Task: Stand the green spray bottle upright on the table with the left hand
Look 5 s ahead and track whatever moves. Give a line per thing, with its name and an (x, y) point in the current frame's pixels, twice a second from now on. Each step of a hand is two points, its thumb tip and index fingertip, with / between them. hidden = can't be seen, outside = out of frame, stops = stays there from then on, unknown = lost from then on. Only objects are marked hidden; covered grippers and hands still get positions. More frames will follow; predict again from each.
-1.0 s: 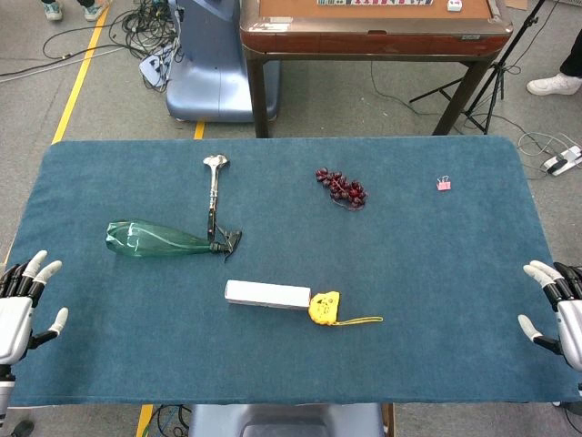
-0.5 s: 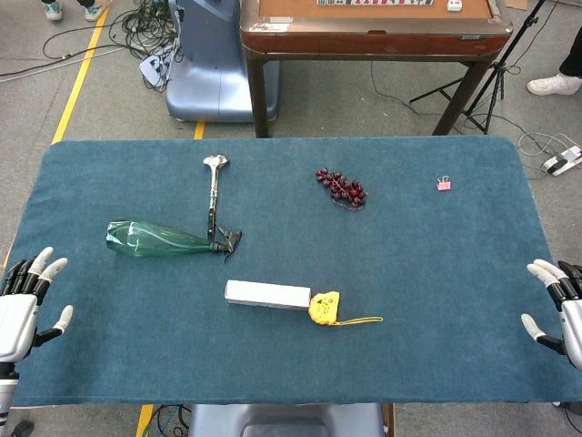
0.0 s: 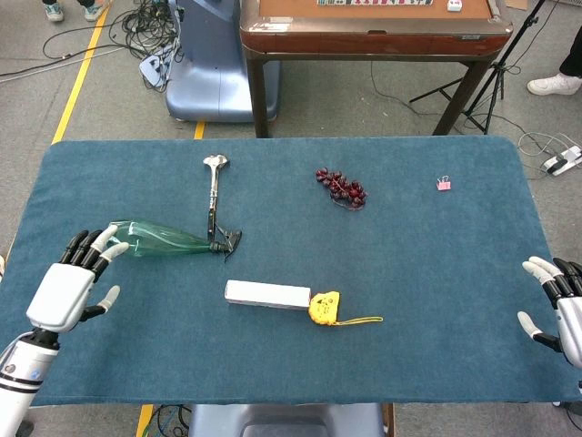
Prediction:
green spray bottle: (166, 239) (166, 239) (166, 239) (166, 239) (166, 239) (163, 239) (163, 238) (166, 232) (179, 226) (192, 225) (195, 228)
left robot hand: (117, 288)/(127, 245) (168, 269)/(185, 232) (181, 259)/(197, 225) (188, 252)/(198, 225) (195, 251)/(206, 229) (196, 249)/(204, 229) (196, 249)/(204, 230) (186, 243)/(191, 215) (187, 236)/(189, 206) (193, 234)/(190, 201) (192, 237)/(188, 202)
right robot hand: (519, 313)/(524, 264) (520, 314)/(525, 264) (523, 314)/(526, 264) (526, 315)/(530, 266) (530, 317)/(536, 267) (537, 319)/(543, 269) (540, 320)/(547, 270) (536, 319)/(542, 269) (531, 319)/(536, 269) stops

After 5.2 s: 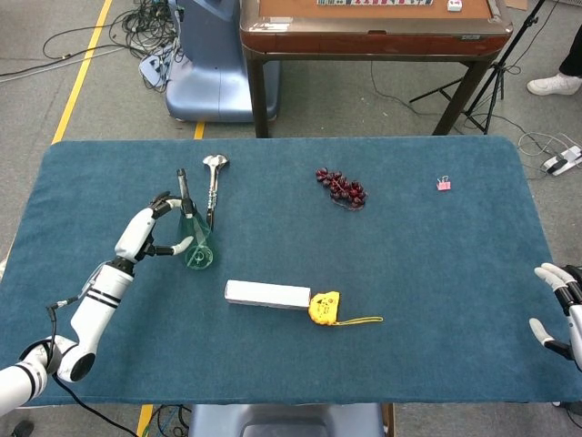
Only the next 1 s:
left robot hand: (191, 239)/(186, 203) (180, 241)/(180, 196) (166, 245)/(161, 193)

